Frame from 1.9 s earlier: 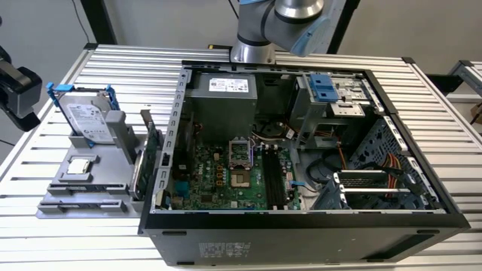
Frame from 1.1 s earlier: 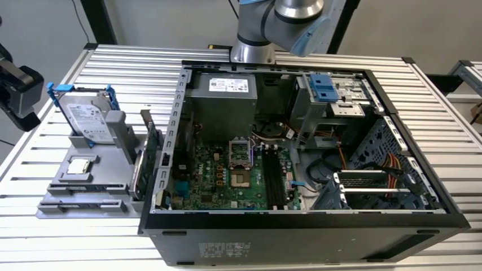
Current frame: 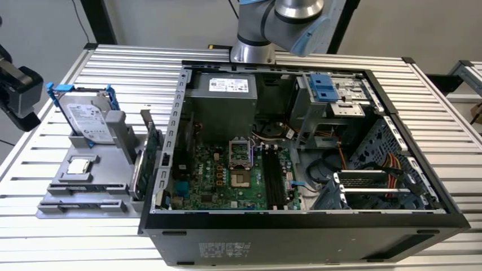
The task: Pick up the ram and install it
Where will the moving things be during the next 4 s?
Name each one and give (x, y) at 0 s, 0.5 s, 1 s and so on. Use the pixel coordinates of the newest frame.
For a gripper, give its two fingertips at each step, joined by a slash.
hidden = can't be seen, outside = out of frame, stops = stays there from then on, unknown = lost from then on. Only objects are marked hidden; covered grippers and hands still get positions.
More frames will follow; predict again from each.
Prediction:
gripper: (31, 125)/(31, 125) (31, 125)/(31, 125) (30, 125)/(30, 125) (30, 125)/(30, 125) (30, 125)/(30, 125) (30, 125)/(30, 125) (30, 125)/(30, 125) (30, 125)/(30, 125) (19, 99)/(29, 139)

